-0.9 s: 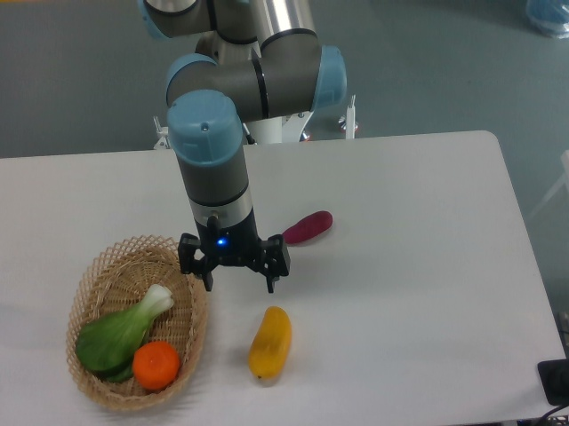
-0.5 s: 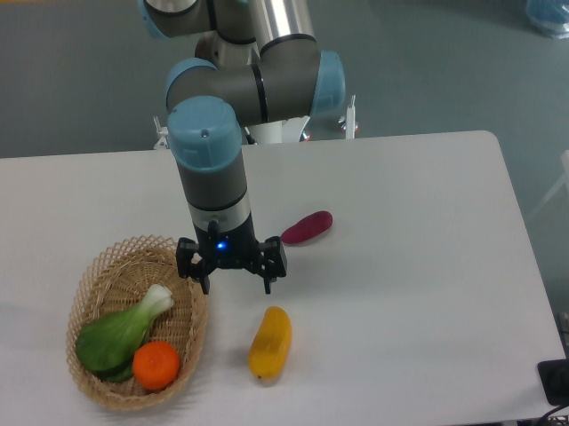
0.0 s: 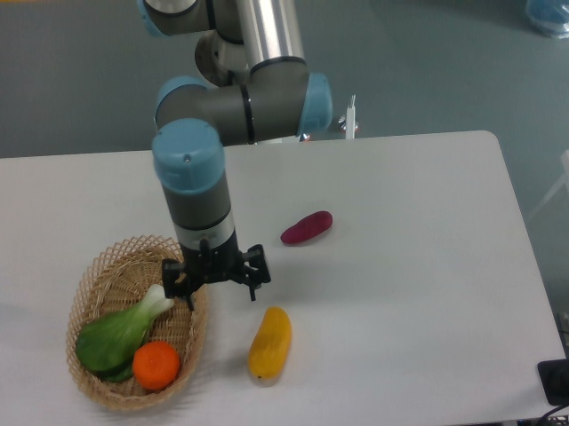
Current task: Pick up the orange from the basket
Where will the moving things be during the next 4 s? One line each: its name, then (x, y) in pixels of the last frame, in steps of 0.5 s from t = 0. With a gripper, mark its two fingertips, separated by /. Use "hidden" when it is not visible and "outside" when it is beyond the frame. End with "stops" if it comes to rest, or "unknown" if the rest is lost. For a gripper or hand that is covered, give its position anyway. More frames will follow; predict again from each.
orange: (156, 365) (156, 365) (156, 365) (156, 365) (156, 365) (157, 366) (158, 366) (149, 359) (205, 336)
gripper: (252, 295)/(196, 305) (194, 318)/(139, 331) (170, 349)/(116, 362) (176, 355)/(123, 368) (179, 355)/(127, 368) (184, 359)/(134, 372) (179, 360)/(139, 371) (172, 357)/(130, 365) (219, 335)/(173, 339)

